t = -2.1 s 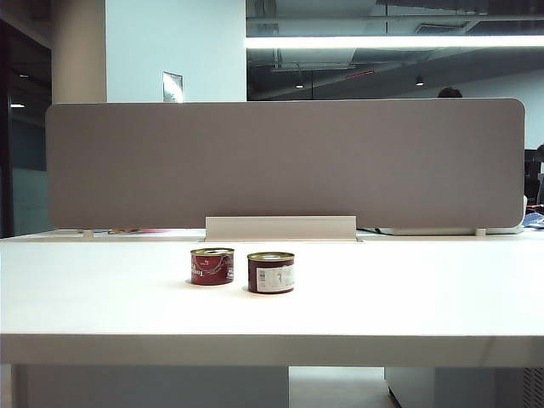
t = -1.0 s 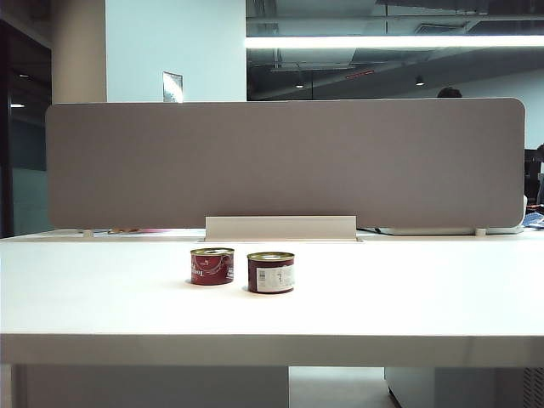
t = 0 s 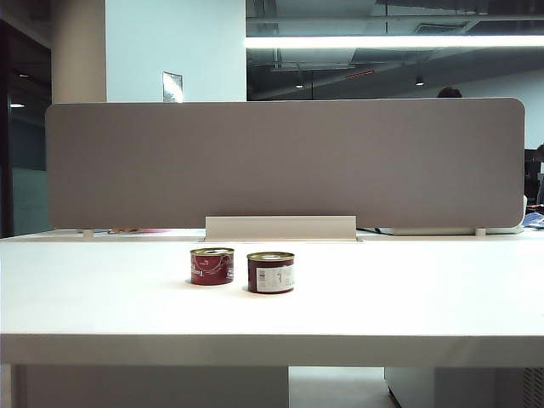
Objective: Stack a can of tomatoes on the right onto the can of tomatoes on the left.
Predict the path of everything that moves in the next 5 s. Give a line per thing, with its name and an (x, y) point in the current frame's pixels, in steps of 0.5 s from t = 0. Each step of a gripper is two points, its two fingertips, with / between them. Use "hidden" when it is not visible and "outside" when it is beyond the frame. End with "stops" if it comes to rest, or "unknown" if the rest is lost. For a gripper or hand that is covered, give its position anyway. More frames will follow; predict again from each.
dark red tomato can with white label: (271, 273) (271, 273) (271, 273) (271, 273) (271, 273) (271, 273) (271, 273) (271, 273) (268, 268) (261, 229) (231, 195)
robot's right gripper: outside (468, 105)/(469, 105) (353, 160)/(362, 163) (284, 198)/(334, 208) (255, 240)/(304, 231) (250, 256)/(301, 246) (239, 266)/(292, 260) (233, 277)/(287, 269) (242, 271)/(276, 266) (238, 233)/(270, 230) (207, 164)/(238, 167)

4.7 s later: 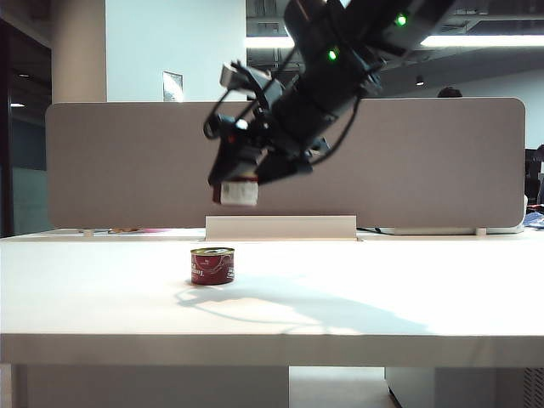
dark red tomato can with white label: (235, 189) (226, 201) (220, 224) (216, 227) (211, 234) stops
robot's right gripper: (214, 185)/(246, 187) (201, 188)/(232, 191) (196, 219)/(227, 221) (191, 221)/(222, 222) (188, 224)/(219, 225) (186, 232)/(217, 232) (186, 232)/(224, 233) (181, 183)/(229, 186) (304, 75)/(306, 75) (392, 90)/(393, 90) (540, 109)/(542, 109)

